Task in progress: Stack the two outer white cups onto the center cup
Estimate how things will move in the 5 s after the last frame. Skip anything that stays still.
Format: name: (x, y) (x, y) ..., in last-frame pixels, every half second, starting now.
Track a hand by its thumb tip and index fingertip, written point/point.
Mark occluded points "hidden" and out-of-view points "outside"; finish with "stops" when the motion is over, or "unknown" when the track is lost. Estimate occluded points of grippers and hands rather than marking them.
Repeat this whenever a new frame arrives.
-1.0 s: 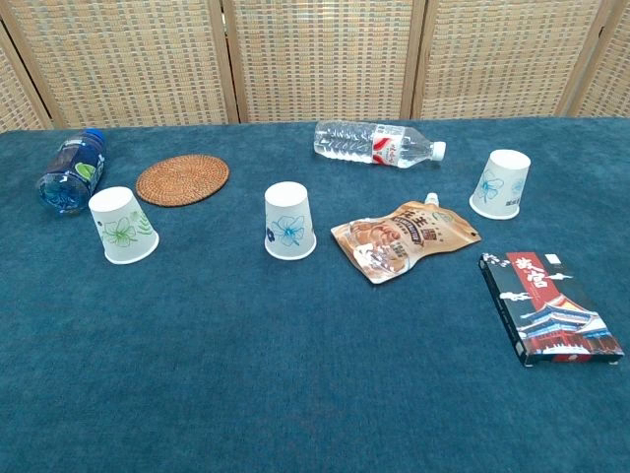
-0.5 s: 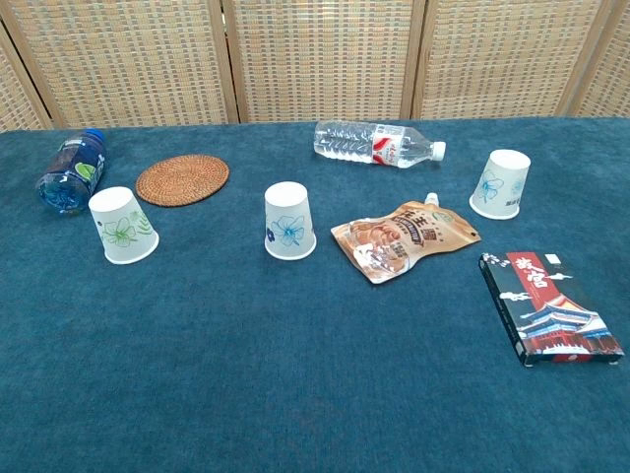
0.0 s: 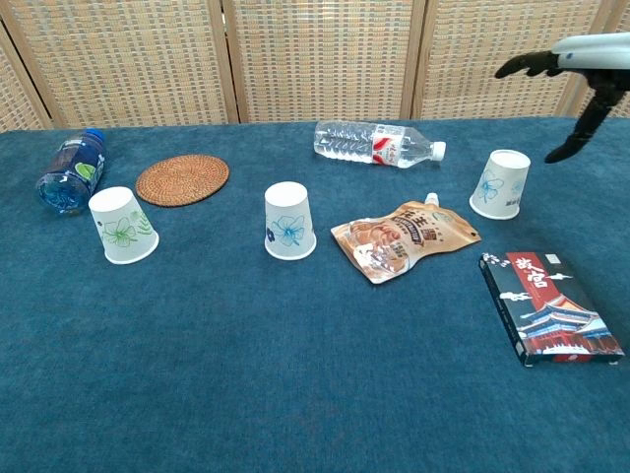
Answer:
white paper cup with blue flower: (500, 184) (500, 184) (499, 182) (481, 171) (400, 144) (327, 137) (288, 170) (286, 179) (288, 204) (288, 213) (288, 213)
left robot hand: outside outside outside outside outside outside outside outside outside (0, 192)/(10, 110) (34, 220)/(73, 140)
right robot hand: (546, 161)/(496, 76) (515, 180)/(475, 124) (515, 184)/(488, 143) (489, 174)/(474, 142) (414, 148)/(390, 111) (336, 141)/(309, 102) (288, 174)/(266, 132) (295, 172)/(268, 125) (345, 143)/(291, 60) (529, 148)/(480, 60) outside

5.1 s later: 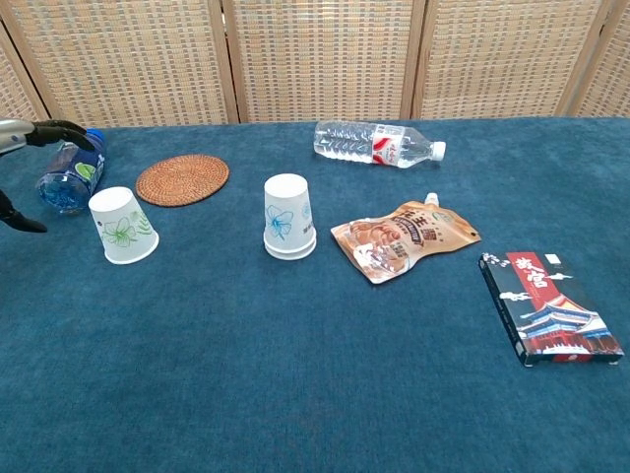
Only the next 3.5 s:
white paper cup with green flower: (123, 226) (127, 226) (143, 191) (208, 120) (260, 142) (281, 177) (288, 210) (288, 210)
left robot hand: (45, 230)/(93, 150) (113, 238)/(140, 192) (134, 205)/(156, 163) (200, 135)/(216, 78) (252, 155)/(265, 102) (270, 175)/(290, 121) (249, 177)/(279, 102) (217, 164)/(247, 66)

